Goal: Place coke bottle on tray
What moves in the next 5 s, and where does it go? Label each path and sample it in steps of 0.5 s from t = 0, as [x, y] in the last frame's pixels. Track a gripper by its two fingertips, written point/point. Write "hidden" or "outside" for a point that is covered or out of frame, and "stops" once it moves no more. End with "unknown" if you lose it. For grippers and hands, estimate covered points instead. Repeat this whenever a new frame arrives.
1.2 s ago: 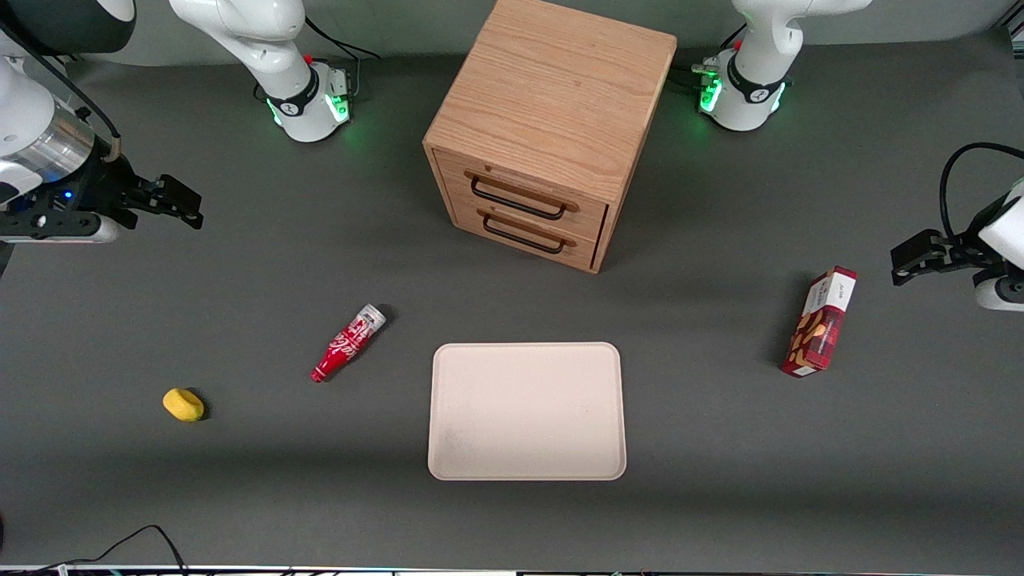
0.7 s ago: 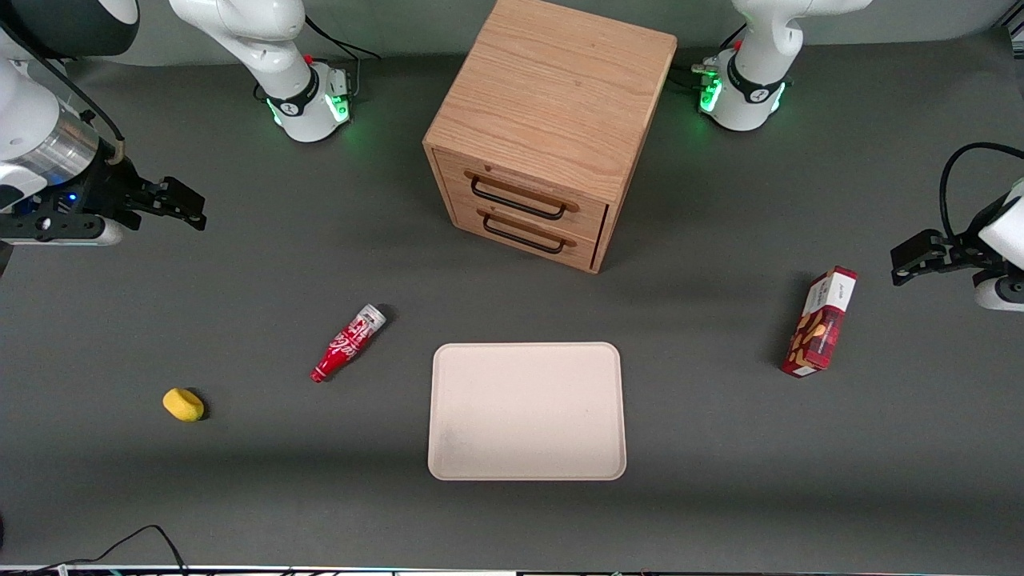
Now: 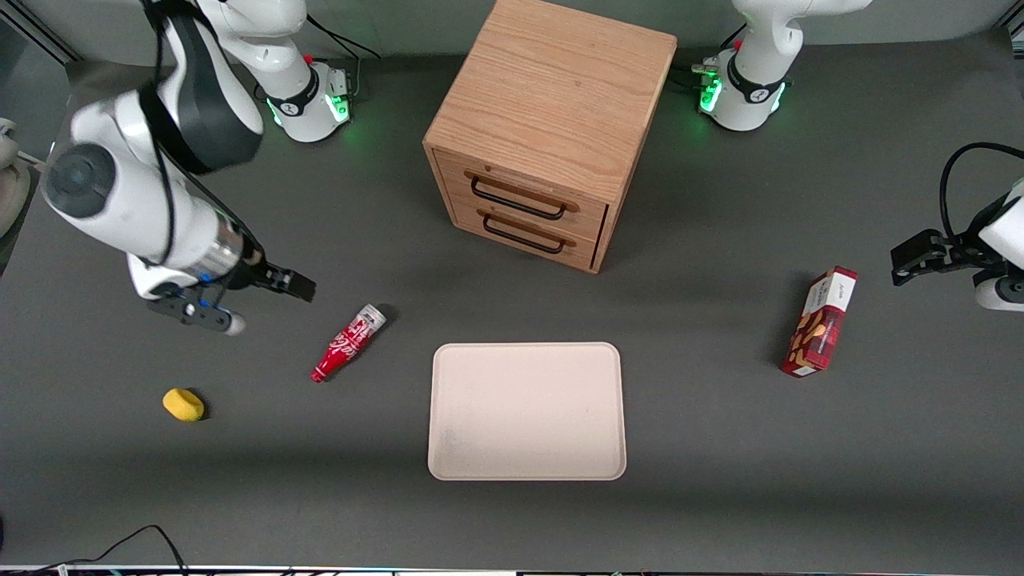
red coke bottle: [349, 342] [349, 342] [349, 342] [348, 343] [347, 344] [373, 359] [408, 379] [437, 396] [446, 399] [456, 403] [468, 402]
left gripper: [309, 301]/[315, 285] [337, 339]/[347, 325] [347, 357]/[366, 341] [348, 361]/[370, 344] [346, 359]/[364, 344] [370, 365]/[391, 352] [403, 374]/[428, 363] [431, 381]/[460, 372] [439, 384]/[469, 377] [448, 387]/[478, 382] [457, 390]/[478, 383]

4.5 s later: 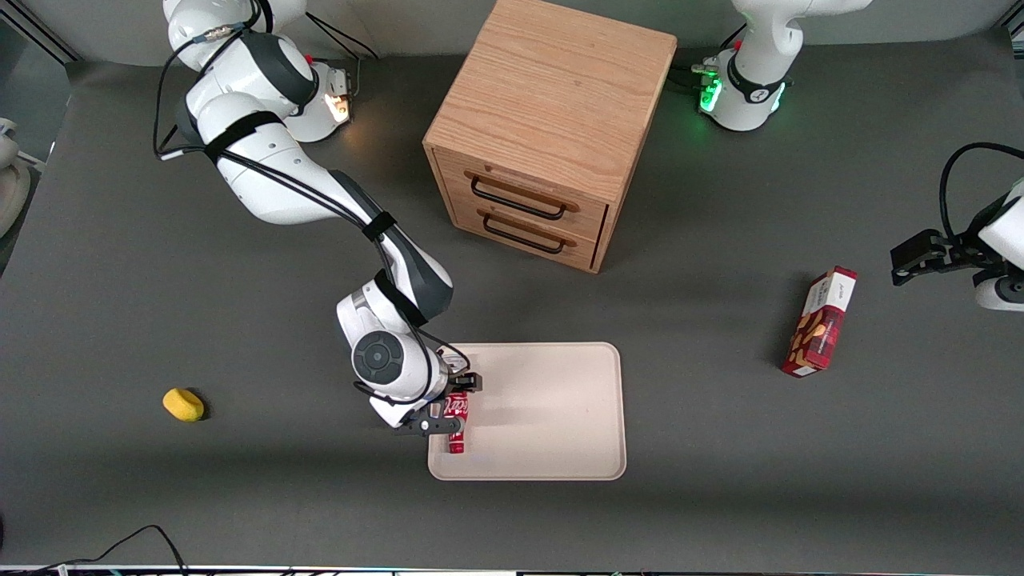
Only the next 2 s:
red coke bottle: [456, 403] [469, 402] [482, 400] [499, 398] [515, 396]
left gripper: [448, 387]/[478, 382] [458, 390]/[478, 383] [465, 393]/[475, 383] [358, 349]/[363, 333] [251, 306]/[252, 283]

